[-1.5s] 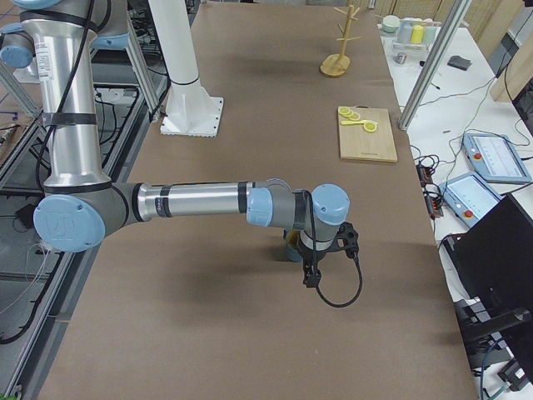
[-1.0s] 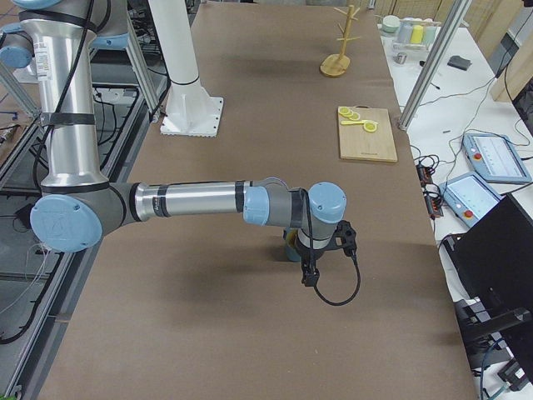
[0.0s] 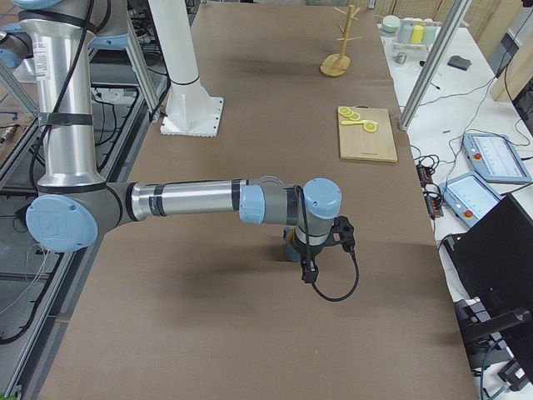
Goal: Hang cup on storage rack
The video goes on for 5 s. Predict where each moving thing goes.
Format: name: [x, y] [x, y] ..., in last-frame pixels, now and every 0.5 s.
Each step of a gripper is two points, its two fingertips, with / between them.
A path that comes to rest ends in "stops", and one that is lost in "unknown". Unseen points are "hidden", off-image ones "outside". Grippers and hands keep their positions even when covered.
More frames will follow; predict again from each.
dark teal cup with yellow inside: [293, 246] [293, 246] [293, 246] [294, 246] [295, 246] [296, 246] [301, 234] [305, 223] [303, 176] [300, 126] [290, 118]
robot's right gripper: [300, 248]/[306, 277] [299, 248]/[305, 277] [299, 245]/[305, 274] [299, 242]/[306, 270] [308, 242]/[313, 269] [306, 243]/[311, 268] [306, 251]/[308, 261] [311, 231]/[312, 232] [312, 173]/[313, 174] [305, 129]/[306, 130] [292, 112]/[292, 113]

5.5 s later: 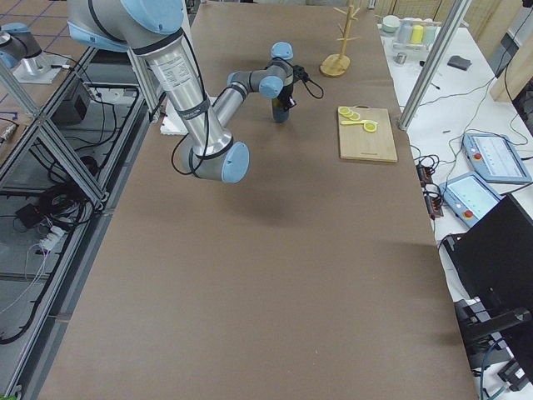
robot's left gripper: outside outside outside [311, 18]/[302, 21] [305, 52]/[295, 56] [285, 76]/[272, 80] [270, 85]/[257, 90] [263, 90]/[249, 96] [270, 92]/[257, 99] [272, 95]/[260, 102] [272, 98]/[261, 104]
robot's right gripper: [285, 111]/[286, 111] [281, 111]/[282, 112] [283, 100]/[293, 110] [300, 117]/[311, 131] [315, 160]/[325, 179] [318, 182]/[326, 202] [321, 183]/[330, 204] stops

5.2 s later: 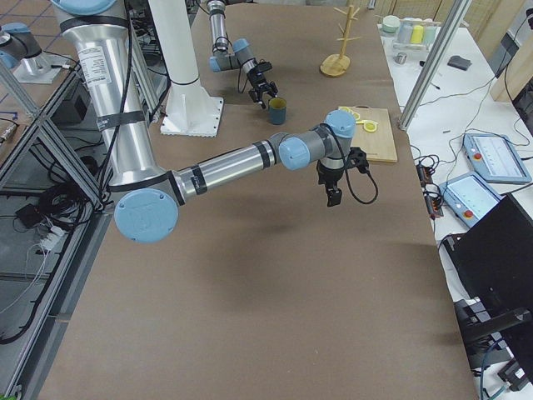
dark teal cup with yellow inside: [277, 111] [278, 111] [280, 109] [300, 91] [321, 74] [341, 56] [359, 42] [361, 32] [359, 27] [357, 23] [353, 23]
robot's left gripper: [273, 99]/[261, 104] [272, 102]/[264, 105] [270, 103]/[267, 104] [282, 95]/[279, 96] [304, 76]/[304, 76] [331, 51]/[332, 48] [345, 39]/[347, 36] [349, 26]/[351, 23] [349, 17]/[351, 13] [346, 14]/[348, 10] [341, 14]/[344, 10]

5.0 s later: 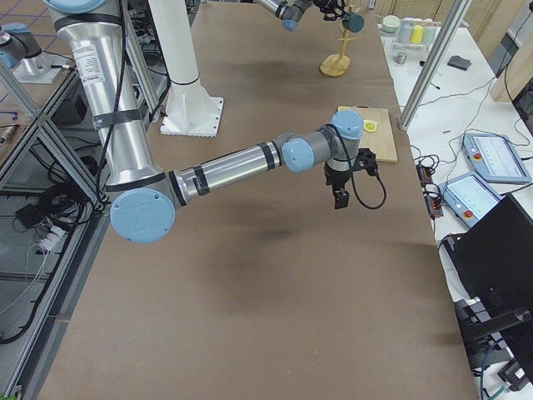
robot's left gripper: [341, 14]/[344, 10] [338, 14]/[341, 10] [337, 15]/[341, 8] [330, 18]/[340, 1] [325, 9]/outside outside outside outside outside outside outside
robot's right gripper: [329, 185]/[338, 207] [330, 185]/[338, 207] [329, 184]/[338, 206] [330, 183]/[338, 205] [331, 185]/[339, 207] [331, 187]/[339, 209] [336, 189]/[343, 212] [338, 190]/[346, 213] [339, 191]/[346, 215] [338, 192]/[346, 216] [332, 206]/[336, 232]

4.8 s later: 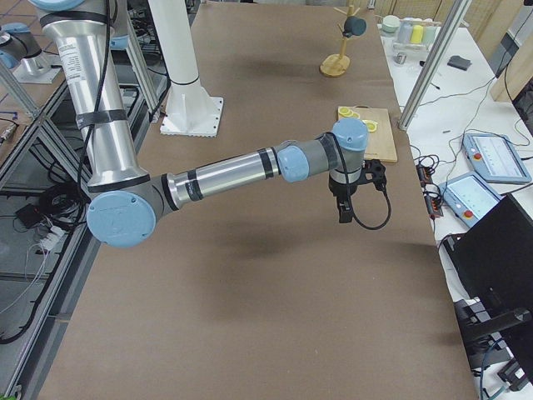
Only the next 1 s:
robot's right gripper: [337, 198]/[342, 222] [328, 213]/[331, 239] [326, 221]/[330, 248]

